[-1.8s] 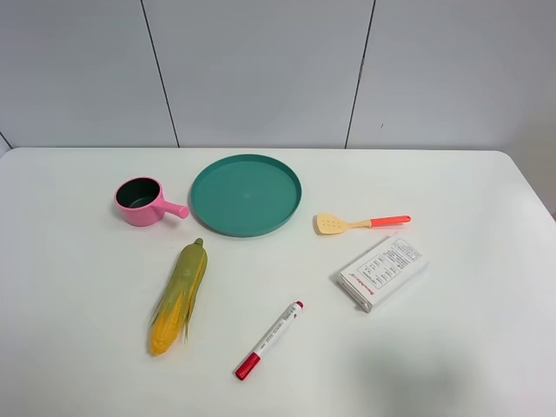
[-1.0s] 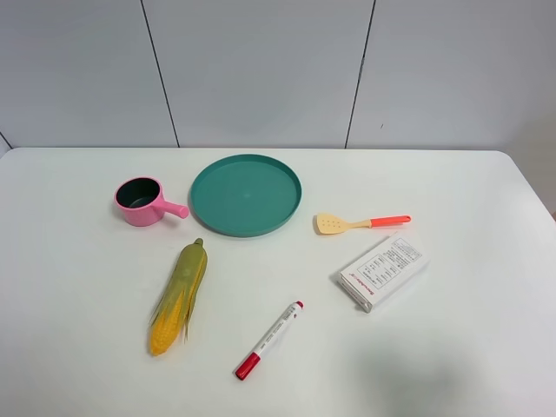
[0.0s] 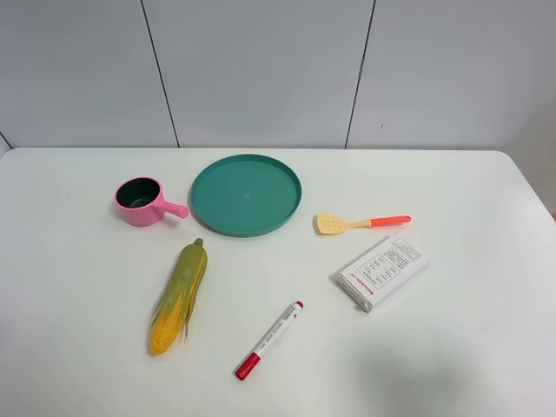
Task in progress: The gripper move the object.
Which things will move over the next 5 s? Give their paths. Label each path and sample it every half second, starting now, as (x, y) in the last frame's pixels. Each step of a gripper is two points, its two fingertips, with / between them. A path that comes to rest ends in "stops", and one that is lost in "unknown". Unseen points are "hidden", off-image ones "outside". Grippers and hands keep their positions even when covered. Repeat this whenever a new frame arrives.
pink toy saucepan: (144, 202) (144, 202) (144, 202) (144, 202) (144, 202) (141, 207) (138, 212) (131, 179) (187, 142) (282, 117) (329, 120)
black robot gripper: outside (21, 154)/(23, 167) (79, 152)/(79, 163) (108, 158)/(111, 174) (129, 173)/(125, 189) (138, 187)/(130, 203) (146, 201)/(135, 217) (138, 165)/(126, 182) (192, 129)/(178, 149) (290, 108)/(273, 126) (337, 114)/(320, 129)

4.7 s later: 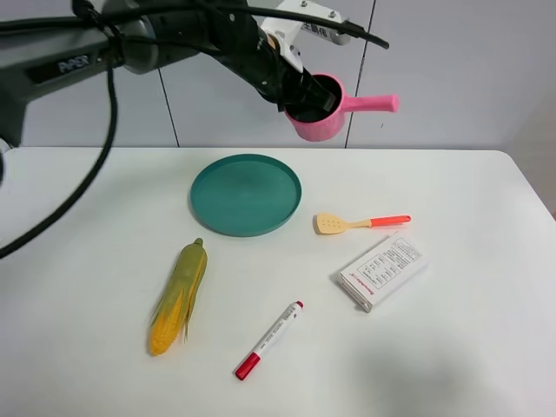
pink toy saucepan: (323, 107) (333, 130) (343, 154) (354, 185) (354, 175) (350, 184) (346, 194) stops
black robot gripper: (333, 99)/(315, 116) (341, 126)/(323, 140) (349, 153)/(331, 165) (361, 185)/(343, 195) (362, 178)/(343, 188) (361, 181)/(344, 193) (360, 184)/(344, 199) (368, 110)/(357, 131) (342, 61)/(333, 83) (263, 50)/(256, 67) (184, 38)/(178, 50)

